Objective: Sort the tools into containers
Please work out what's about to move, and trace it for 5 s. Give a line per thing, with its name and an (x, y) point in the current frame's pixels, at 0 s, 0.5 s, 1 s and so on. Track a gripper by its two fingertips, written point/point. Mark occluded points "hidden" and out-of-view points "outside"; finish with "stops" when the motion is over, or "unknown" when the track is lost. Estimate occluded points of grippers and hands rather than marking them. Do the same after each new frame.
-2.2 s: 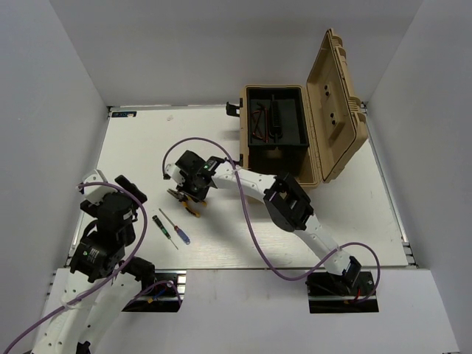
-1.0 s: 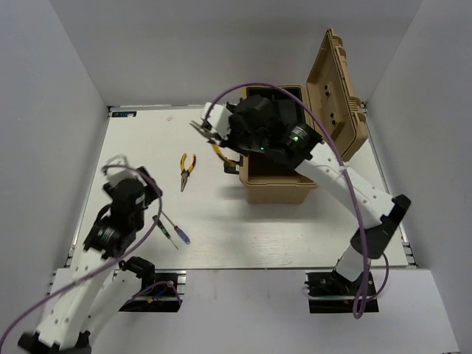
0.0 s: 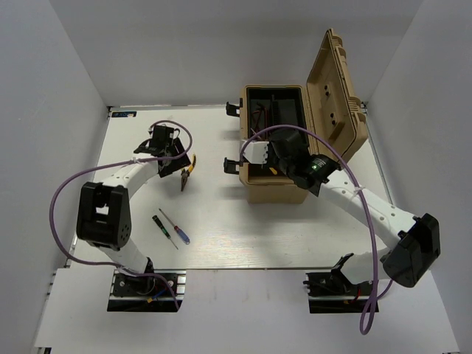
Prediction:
yellow-handled pliers: (271, 160) (273, 168) (279, 175) hidden (282, 176) (282, 176) (282, 176) (282, 176) (282, 176) hidden (282, 176)
yellow-handled pliers: (187, 170) (187, 170) (187, 170) (187, 172) (192, 133) (237, 127) (268, 142) (274, 154) (280, 172) hidden (280, 172)
robot's left gripper: (172, 172)/(188, 165) (174, 164)/(186, 159) (173, 166)/(184, 162) (178, 163)/(179, 163) (182, 120)/(184, 120) (233, 115)/(234, 115) (266, 130)/(267, 130) (261, 136)/(273, 138) (216, 138)/(216, 138) (146, 214)/(163, 201) (122, 214)/(138, 202)
robot's right gripper: (280, 145)/(281, 143) (280, 161)/(282, 149) (277, 165)/(281, 153) (274, 175)/(280, 155) (275, 172)/(281, 159) (289, 151)/(289, 151) (292, 150)/(292, 150) (291, 151)/(291, 151) (269, 171)/(270, 167) (200, 197)/(204, 190) (183, 230)/(188, 221)

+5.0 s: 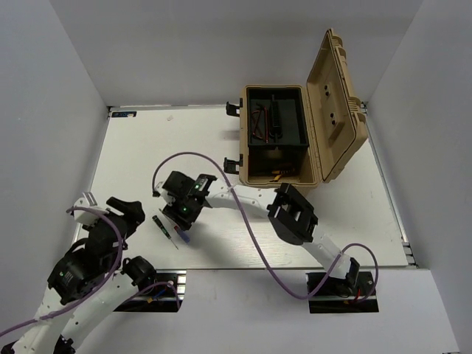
blue-handled screwdriver: (176, 228) (177, 228) (178, 229) hidden hidden hidden hidden hidden hidden (286, 126) (286, 126)
green and black screwdriver: (164, 231) (164, 232) (160, 241) (163, 263) (164, 269) stops
robot's left gripper: (123, 215)/(138, 202) (123, 214)/(139, 201) (123, 213)/(139, 201) (148, 222)/(162, 212) (163, 213)/(177, 209) (171, 215)/(188, 212) (171, 227)/(188, 220) (168, 225)/(187, 218) (144, 193)/(151, 192) (125, 193)/(143, 199) (133, 192)/(152, 199)
robot's right gripper: (183, 229)/(188, 220) (180, 236)/(185, 226) (183, 231)/(183, 231) (206, 193)/(208, 191) (222, 132)/(224, 130) (282, 103)/(285, 102) (289, 117)/(292, 116) (282, 127)/(295, 121) (228, 170)/(228, 170) (184, 234)/(186, 226) (163, 262)/(165, 250)

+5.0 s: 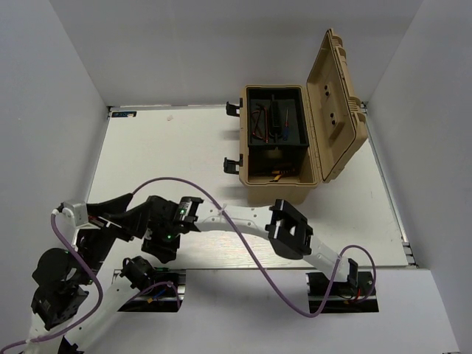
green and black screwdriver: (164, 269) (164, 269) (164, 269) (164, 269) (164, 269) (164, 269) (164, 269) (164, 269) (163, 269) (157, 261) (154, 250)
robot's left gripper: (133, 192)/(152, 199) (133, 195)/(152, 204) (130, 198)/(148, 206) (129, 199)/(148, 208) stops
robot's right gripper: (163, 262)/(165, 250) (162, 264)/(163, 252) (161, 269)/(163, 259) (160, 275)/(160, 275) (163, 269)/(163, 269) (162, 269)/(162, 269) (163, 272)/(163, 272) (163, 272)/(163, 272) (163, 271)/(163, 271) (165, 262)/(165, 262) (165, 262)/(165, 261)

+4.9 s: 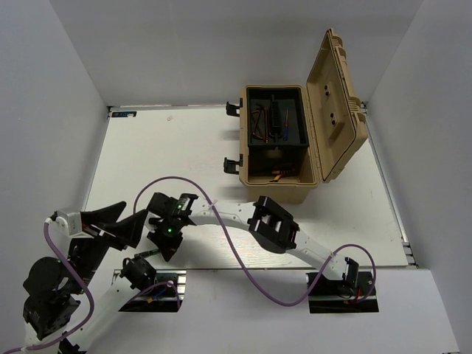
green and black screwdriver: (153, 251) (156, 241) (158, 233) (159, 231) (159, 230) (160, 229) (175, 217) (198, 172) hidden hidden hidden
robot's left gripper: (126, 201)/(146, 208) (125, 199)/(145, 207) (126, 198)/(146, 205) (127, 198)/(147, 205) (127, 198)/(147, 205) (127, 198)/(146, 206) (128, 197)/(147, 204) (136, 192)/(155, 200) (158, 185)/(179, 191) (160, 189)/(181, 195) (166, 188)/(187, 194)
robot's right gripper: (166, 261)/(166, 261) (159, 249)/(162, 233) (162, 230)/(166, 215) (160, 237)/(164, 223) (160, 229)/(163, 219) (161, 230)/(161, 230) (180, 225)/(180, 225) (194, 178)/(194, 177) (262, 120)/(262, 120) (290, 113)/(290, 113) (286, 121)/(293, 119)

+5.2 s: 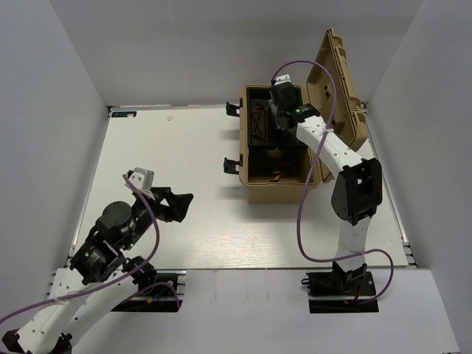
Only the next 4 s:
tan toolbox lid: (336, 108) (336, 108) (336, 108) (336, 108) (334, 107) (309, 118) (282, 131) stops
robot's left gripper: (172, 187)/(192, 194) (200, 180)/(201, 181) (202, 173)/(219, 178) (200, 156)/(219, 159) (192, 153)/(214, 156) (182, 149)/(207, 152) (180, 149)/(205, 152) (184, 153)/(209, 156) (187, 156)/(211, 160)
robot's right gripper: (284, 122)/(292, 120) (270, 100)/(270, 100) (360, 46)/(360, 46) (396, 68)/(396, 68) (352, 93)/(352, 93) (322, 94)/(322, 94) (309, 102)/(309, 102) (314, 143)/(335, 140) (325, 168)/(349, 166)

